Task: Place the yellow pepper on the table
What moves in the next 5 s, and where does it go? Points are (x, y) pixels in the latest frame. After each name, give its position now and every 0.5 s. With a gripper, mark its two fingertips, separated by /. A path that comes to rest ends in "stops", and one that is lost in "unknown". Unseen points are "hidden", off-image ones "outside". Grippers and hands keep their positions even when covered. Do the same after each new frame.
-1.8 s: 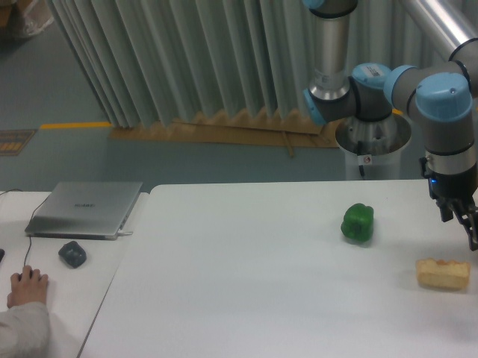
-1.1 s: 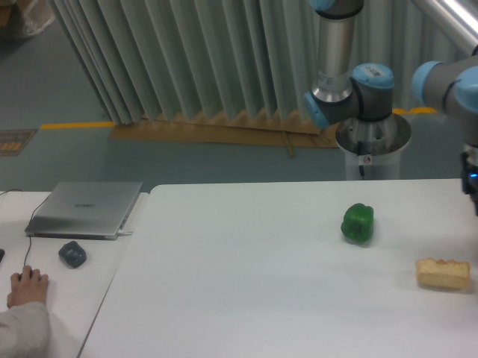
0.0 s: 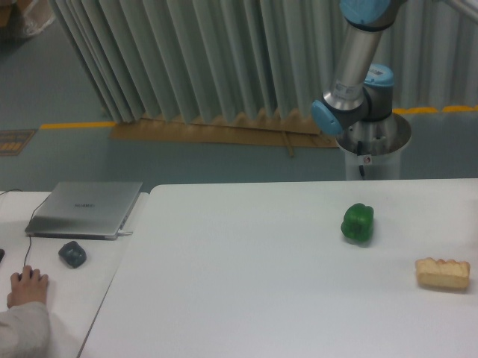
gripper: outside outside outside outside outside outside outside outside outside outside (462, 253)/(454, 241)

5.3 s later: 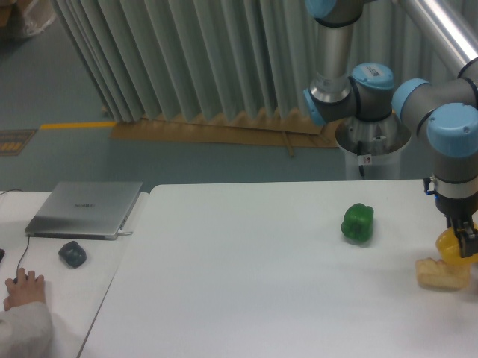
yellow bell pepper: (458, 246) (436, 240) (416, 237) (400, 245) (405, 252) (365, 261) (299, 273) (291, 275) stops
gripper: (457, 250)/(452, 238) (437, 247)/(432, 235) (403, 242)/(400, 230) (378, 247)/(373, 236) (399, 259)/(388, 242) (404, 260)/(390, 238) (404, 261)/(386, 234) (432, 259)/(408, 233) (473, 254)/(451, 225) outside outside

